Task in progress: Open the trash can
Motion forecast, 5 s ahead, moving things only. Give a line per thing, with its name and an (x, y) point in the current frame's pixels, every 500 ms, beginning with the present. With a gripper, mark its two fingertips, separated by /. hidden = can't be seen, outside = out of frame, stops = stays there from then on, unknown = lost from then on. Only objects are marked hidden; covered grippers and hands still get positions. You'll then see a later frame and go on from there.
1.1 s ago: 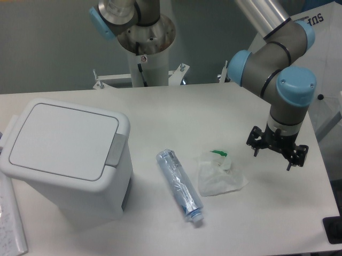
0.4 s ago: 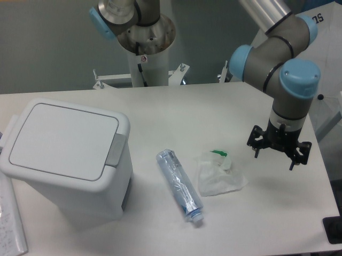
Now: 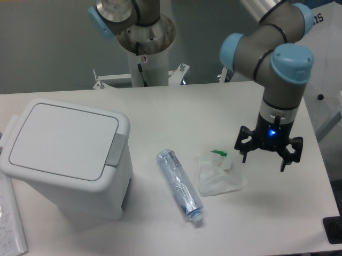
white trash can lid: (64, 141) (64, 141) (64, 141) (64, 141) (64, 141) (64, 141) (64, 141) (64, 141) (64, 141) (63, 140) (35, 122)
gripper: (282, 168)/(247, 160) (262, 176)/(227, 175) (234, 175)/(198, 170) (191, 173)/(153, 164) (165, 169)/(127, 156) (155, 169)/(119, 156) stops

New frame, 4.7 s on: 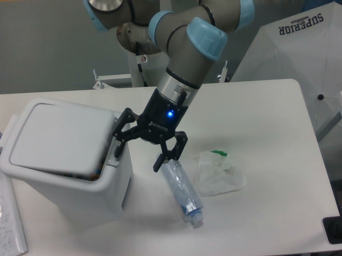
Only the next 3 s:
white trash can lid: (63, 139) (21, 114) (19, 113) stops
gripper: (154, 170)/(118, 156) (154, 170)/(118, 157) (169, 168)/(131, 155) (224, 168)/(187, 159) (258, 173)/(221, 166) (278, 170)/(243, 167) (279, 167)/(246, 159)

